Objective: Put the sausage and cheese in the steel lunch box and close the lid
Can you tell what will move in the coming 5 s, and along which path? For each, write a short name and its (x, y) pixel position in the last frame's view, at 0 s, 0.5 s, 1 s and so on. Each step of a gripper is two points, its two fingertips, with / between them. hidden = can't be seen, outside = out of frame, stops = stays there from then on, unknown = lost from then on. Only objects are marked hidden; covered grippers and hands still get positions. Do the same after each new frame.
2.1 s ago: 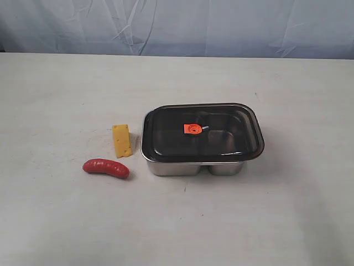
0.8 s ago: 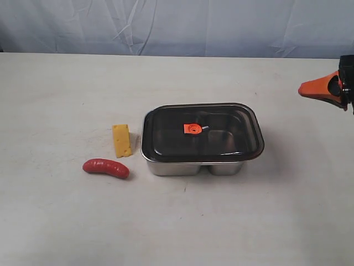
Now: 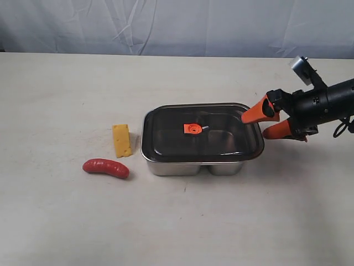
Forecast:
transparent lid with orange seal and valve: (202, 133) (200, 133) (197, 134) (200, 133) (203, 132) (206, 131) (204, 101) (201, 70) (272, 103) (342, 136) (332, 156)
robot's right gripper: (243, 120)/(265, 134) (238, 130)/(245, 134) (241, 135)/(249, 141) (242, 136)/(250, 141) (247, 133)/(255, 138) (248, 127)/(257, 132) (235, 96)/(239, 101) (243, 56)/(246, 61) (335, 24)/(344, 18) outside (320, 176)/(325, 166)

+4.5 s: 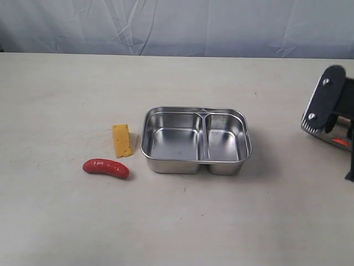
transparent lid with orange seal and valve: (342, 136) (332, 156) (322, 175) (311, 194) stops
yellow cheese wedge: (122, 141) (122, 141) (122, 141) (122, 141) (122, 141) (122, 141) (122, 141) (120, 138) (115, 131) (157, 85) (230, 115)
robot's right gripper: outside (320, 176)/(325, 166) (316, 213)/(323, 203) (270, 212)/(298, 191) (159, 92)/(186, 88) (93, 117)/(118, 108) (103, 130)/(126, 121) (105, 135)/(129, 128) (103, 134)/(122, 129) (140, 69)/(160, 62) (218, 111)/(239, 106)

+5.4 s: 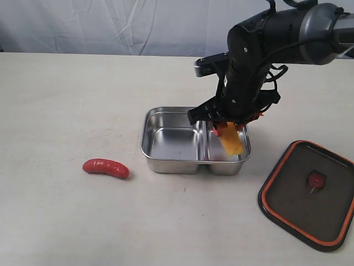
yellow cheese wedge: (230, 139) (224, 134) (222, 140) stops
red sausage: (106, 168) (106, 168) (106, 168) (106, 168) (110, 167) (135, 159) (160, 152) (180, 146) stops
robot's right gripper: (214, 132)/(233, 127) (208, 128)/(236, 119) (110, 128)/(133, 109) (100, 171)/(116, 149) (104, 178)/(113, 164) (121, 127)/(134, 115) (178, 139)/(191, 130) (176, 150)/(189, 141) (175, 153)/(193, 141) (219, 122)/(242, 106) (280, 233)/(304, 217)

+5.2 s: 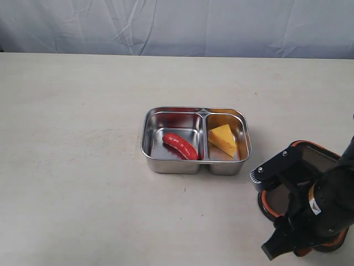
transparent lid with orange seal and valve: (311, 194) (315, 198) (319, 202) (320, 180) (312, 127) (299, 89) (295, 54) (294, 59) (293, 63) (290, 68) (278, 68)
robot's left gripper: outside outside outside outside outside outside (32, 169)/(32, 169) (54, 180)/(55, 180) (120, 112)/(120, 112) (164, 112)/(173, 128) (194, 84)/(209, 105)
robot's right gripper: (280, 242)/(303, 226) (282, 240)/(302, 228) (284, 240)/(291, 236) (273, 198)/(280, 195) (277, 124)/(286, 122) (243, 119)/(251, 117) (251, 56)/(259, 57) (259, 45)/(265, 48) (261, 38)/(267, 44) (263, 23)/(267, 32) outside/(258, 0)

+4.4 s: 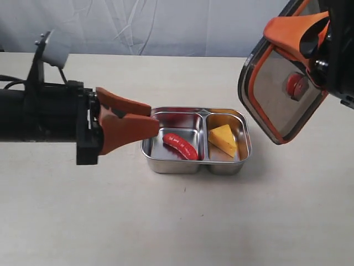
transparent lid with orange seal and valve: (292, 68) (281, 68) (269, 69) (260, 68) (253, 66) (244, 62) (212, 43) (172, 32) (153, 47) (134, 61) (164, 95)
robot's left gripper: (151, 112)/(159, 127) (187, 88)/(202, 108) (226, 93)/(242, 114) (233, 96)/(239, 105) (226, 86)/(233, 95) (211, 74)/(217, 82) (180, 49)/(187, 57) (128, 48)/(135, 56) (100, 57)/(108, 67) (90, 82)/(98, 92) (128, 111)/(131, 121)
robot's right gripper: (269, 25)/(273, 34) outside outside/(254, 5) (237, 6)/(240, 16) (234, 9)/(238, 17) (206, 19)/(232, 50) (225, 34)/(245, 52) (302, 64)/(326, 77) (295, 87)/(306, 93) (303, 85)/(303, 85) (263, 80)/(264, 81)

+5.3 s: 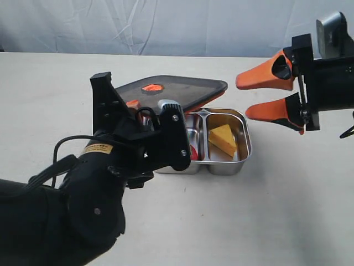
transparent lid with orange seal and valve: (169, 95) (171, 103) (175, 99) (180, 98) (186, 97) (185, 101) (185, 106) (188, 103) (190, 106) (195, 110) (196, 106)
robot's left gripper: (134, 103)/(137, 113) (149, 110)/(151, 119) (148, 106)/(150, 115) (154, 111)/(156, 120) (159, 105)/(161, 114) (159, 108)/(161, 117) (162, 111)/(164, 120) (164, 115)/(166, 125) (162, 129)/(164, 136) (138, 119)/(150, 143) (105, 76)/(128, 101)
robot's right gripper: (235, 81)/(248, 111) (204, 90)/(211, 109) (210, 126)/(222, 140) (217, 93)/(226, 111) (214, 123)/(226, 137) (223, 97)/(234, 115) (219, 100)/(229, 118) (222, 101)/(227, 110) (224, 103)/(229, 111) (229, 108)/(235, 114) (229, 108)/(236, 112)

